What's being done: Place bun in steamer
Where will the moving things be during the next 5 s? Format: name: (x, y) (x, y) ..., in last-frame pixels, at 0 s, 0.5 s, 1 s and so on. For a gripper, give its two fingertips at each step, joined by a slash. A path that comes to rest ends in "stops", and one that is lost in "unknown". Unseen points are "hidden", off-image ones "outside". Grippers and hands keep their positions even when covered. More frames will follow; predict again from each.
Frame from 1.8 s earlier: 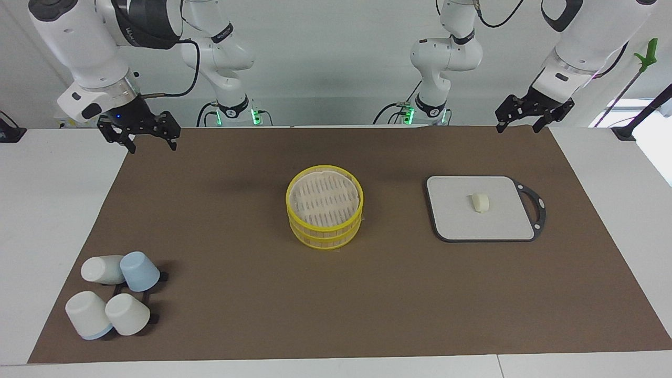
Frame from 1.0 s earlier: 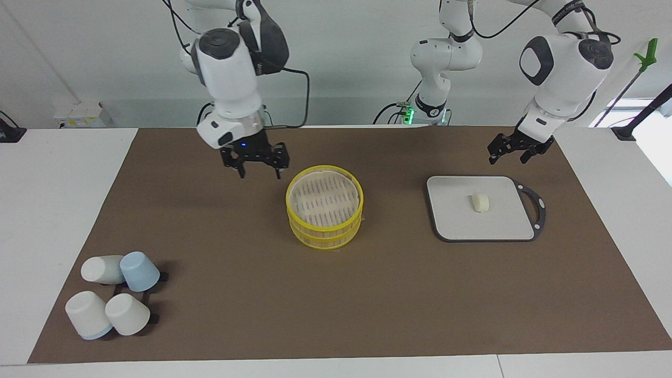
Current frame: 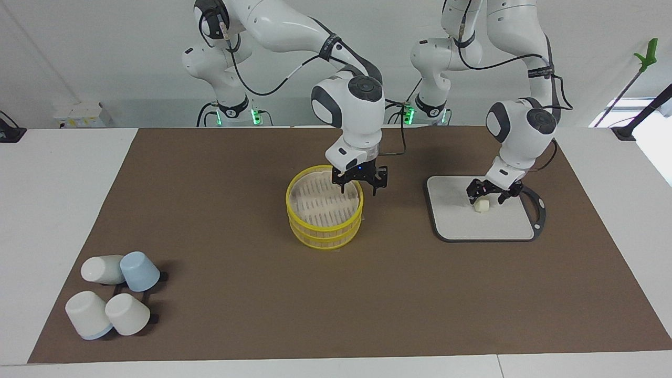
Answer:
small white bun: (480, 202) (483, 204) (485, 204) (494, 196) (433, 191) (364, 193) (325, 201) (320, 206) (319, 207) hidden hidden
yellow-rimmed woven steamer lid: (324, 201) (324, 201) (324, 201) (284, 211) (205, 226) (156, 234) (154, 233) (157, 231) (159, 231) (248, 208) (310, 196)
robot's left gripper: (473, 203)/(499, 202) (475, 205)/(489, 204) (478, 205)/(486, 205) (488, 197)/(496, 197) (444, 187)/(453, 186) (343, 195)/(351, 194) (318, 204)/(327, 204) (312, 209)/(328, 207) (325, 209)/(353, 204) (386, 174)/(414, 166) (476, 148)/(507, 145)
robot's right gripper: (344, 193)/(373, 195) (346, 192)/(372, 194) (358, 196)/(362, 196) (335, 204)/(339, 204) (248, 214)/(252, 213) (197, 220)/(201, 219) (199, 217)/(203, 216) (202, 216)/(206, 216) (213, 217)/(217, 216) (302, 198)/(306, 198) (353, 198)/(357, 198)

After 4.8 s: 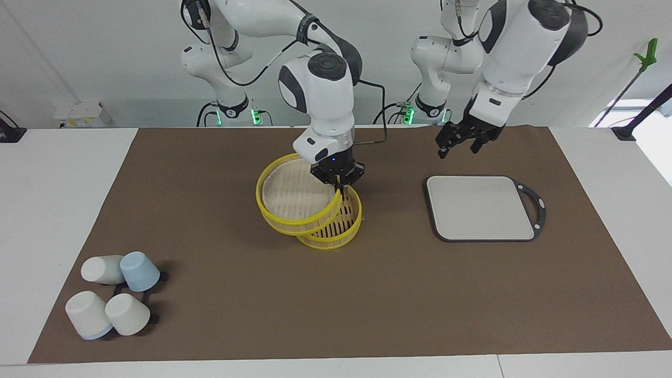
yellow-rimmed woven steamer lid: (299, 194) (321, 198) stops
robot's left gripper: (442, 157)/(472, 152) (495, 142)/(528, 140) (499, 130)/(533, 128) stops
robot's right gripper: (338, 193)/(342, 193) (358, 201)/(361, 202) (358, 201)/(361, 202) (358, 201)/(361, 202) (362, 199)/(365, 199) (359, 202)/(362, 202) (359, 203)/(362, 203) (360, 204)/(363, 204) (350, 204)/(367, 205) (265, 190)/(302, 186) (158, 167)/(198, 168)

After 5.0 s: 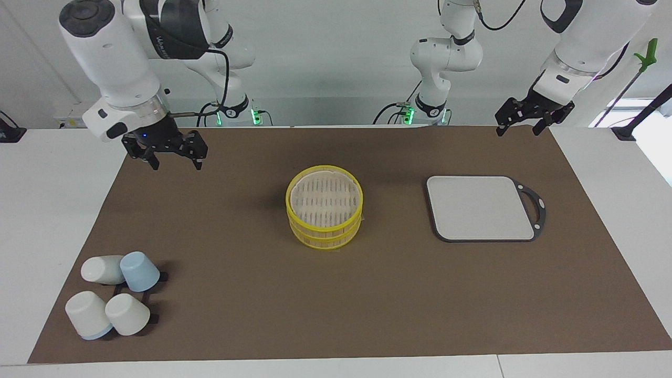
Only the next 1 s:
robot's right gripper: (160, 168)/(199, 168) (142, 161)/(179, 162) (141, 158)/(180, 157)

